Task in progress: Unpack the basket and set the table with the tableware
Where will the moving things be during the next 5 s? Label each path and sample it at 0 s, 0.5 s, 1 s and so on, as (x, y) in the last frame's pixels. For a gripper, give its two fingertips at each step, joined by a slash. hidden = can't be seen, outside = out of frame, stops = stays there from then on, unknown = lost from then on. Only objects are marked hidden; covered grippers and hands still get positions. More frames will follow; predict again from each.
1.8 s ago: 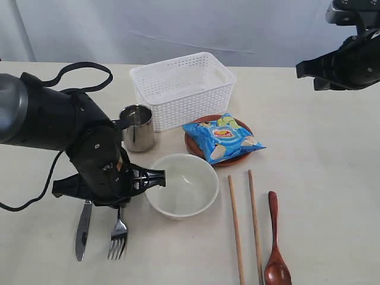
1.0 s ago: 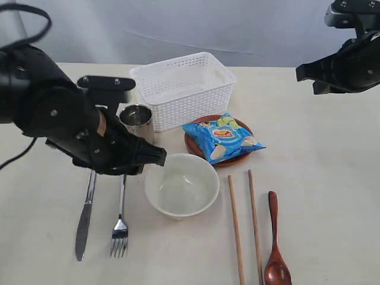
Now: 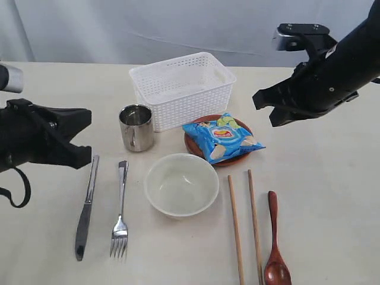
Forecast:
wooden chopstick: (256, 229) (256, 229) (256, 229) (256, 229) (256, 229) (256, 229) (256, 229) (261, 227) (246, 221) (201, 208) (176, 198)
robot's left gripper: (87, 116)/(87, 116) (112, 110)/(112, 110) (99, 132)/(99, 132) stops
robot's right gripper: (274, 121)/(274, 121) (277, 136)/(278, 136) (255, 181)/(255, 181) (289, 169)/(290, 169) (259, 190)/(270, 189) (245, 199)/(260, 198) (243, 206)/(258, 205) (247, 204)/(250, 204) (233, 172)/(236, 172) (179, 162)/(183, 162) (175, 164)/(179, 165)

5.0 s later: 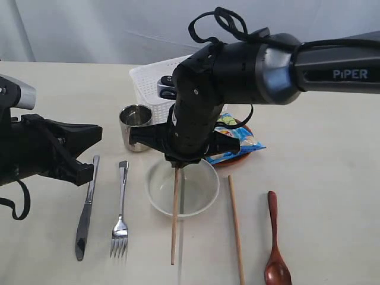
wooden chopstick: (236, 232) (236, 232) (236, 232) (236, 232) (236, 232) (236, 232) (239, 232) (242, 232) (234, 219) (220, 198) (205, 177)
robot's right gripper: (175, 164)/(179, 165) (177, 163)/(180, 164) (177, 163)/(180, 164) (177, 163)/(180, 164) (166, 162)/(190, 163) (240, 165)/(269, 163) (237, 217)/(264, 219) (232, 235)/(257, 235) (242, 234)/(245, 234) (240, 184)/(244, 184) (202, 169)/(205, 169)

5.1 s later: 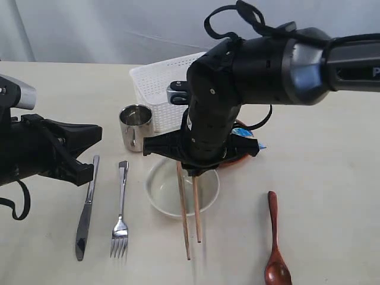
wooden chopstick: (195, 179) (204, 181) (214, 183) (216, 183) (215, 183) (215, 183) (215, 183) (214, 183) (210, 185) (206, 187) (201, 189)
robot's right gripper: (193, 172)/(196, 172) (184, 176)/(201, 176) (171, 166)/(200, 165) (177, 161)/(216, 156) (172, 159)/(211, 155) (171, 160)/(208, 154) (174, 144)/(209, 142) (160, 148)/(195, 150) (168, 170)/(205, 167) (171, 178)/(209, 174) (165, 182)/(198, 181)

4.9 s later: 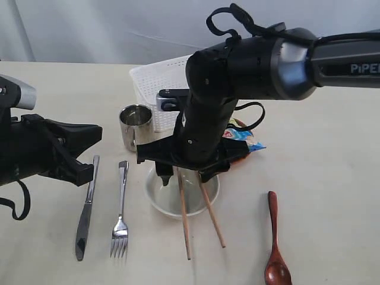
wooden chopstick: (203, 188) (191, 193) (186, 195) stops
dark red wooden spoon: (276, 248) (276, 248) (276, 248) (276, 248) (276, 248) (276, 248) (276, 248) (265, 238) (245, 221) (251, 231) (253, 231)
robot's right gripper: (164, 182)/(202, 180) (166, 185)/(190, 186) (167, 184)/(192, 185) (211, 130)/(239, 130) (258, 211)/(284, 216) (270, 207)/(294, 214) (262, 204)/(285, 209) (261, 203)/(271, 205) (238, 179)/(247, 181) (239, 191)/(250, 191) (270, 133)/(273, 133)

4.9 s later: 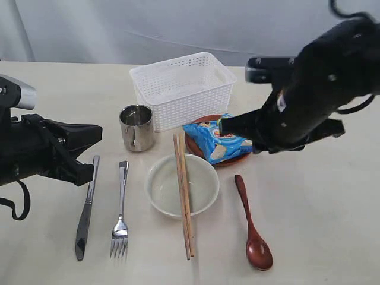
robot's left gripper: (98, 133)/(98, 133) (98, 133)/(98, 133) (98, 133)/(98, 133) (98, 133)/(98, 133) (98, 133)/(98, 133) (98, 133)/(98, 133) (98, 133)/(98, 133) (82, 129)/(82, 130) outside outside outside
robot's right gripper: (253, 152)/(269, 152) (323, 104)/(323, 104) outside outside outside outside outside stops

